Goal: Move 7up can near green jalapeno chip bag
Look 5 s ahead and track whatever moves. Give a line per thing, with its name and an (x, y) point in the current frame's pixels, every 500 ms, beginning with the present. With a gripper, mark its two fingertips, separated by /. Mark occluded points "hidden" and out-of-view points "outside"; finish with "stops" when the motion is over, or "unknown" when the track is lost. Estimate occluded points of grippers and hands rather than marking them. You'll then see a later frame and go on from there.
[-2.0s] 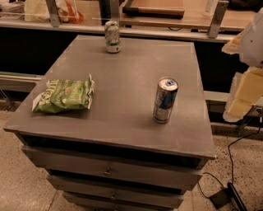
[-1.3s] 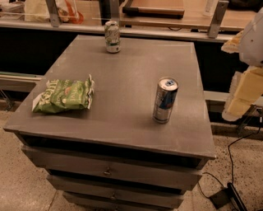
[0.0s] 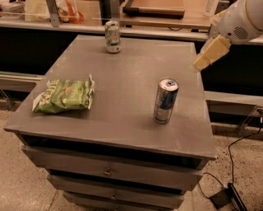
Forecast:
robot gripper with yellow fingers: (193, 69)/(210, 20) (179, 64)/(201, 23) (171, 62)/(194, 24) (153, 57)/(180, 24) (134, 52)/(162, 23) (124, 50)/(150, 25) (119, 50)/(144, 26) (116, 49)/(141, 27) (114, 49)/(137, 28) (111, 48)/(128, 28) (108, 47)/(122, 29)

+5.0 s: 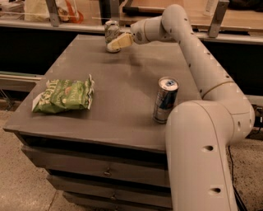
7up can: (113, 37) (113, 37) (113, 37) (113, 37) (113, 37) (113, 36) (113, 36) (122, 34) (127, 32) (132, 30) (129, 34)
robot gripper with yellow fingers: (108, 47)/(122, 29) (106, 46)/(119, 29) (104, 45)/(116, 28) (104, 43)/(114, 28) (103, 41)/(111, 29) (104, 39)/(109, 29) (105, 37)/(109, 30) (114, 36)/(118, 28) (119, 34)/(123, 26) (124, 33)/(127, 23) (119, 36)/(124, 26)

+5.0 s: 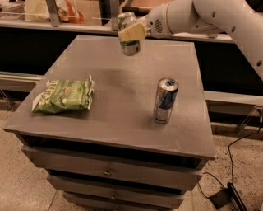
7up can: (129, 34) (125, 37) (120, 42) (108, 48) (104, 54) (103, 60) (106, 64) (103, 65) (103, 63) (104, 70) (104, 70)
robot gripper with yellow fingers: (119, 36)/(124, 26) (116, 39)/(120, 29) (111, 44)/(116, 33) (101, 49)/(106, 38) (97, 57)/(102, 45) (97, 63)/(101, 51) (100, 68)/(104, 56) (97, 69)/(101, 57) (96, 68)/(100, 56) (100, 78)/(109, 49) (108, 82)/(118, 48)

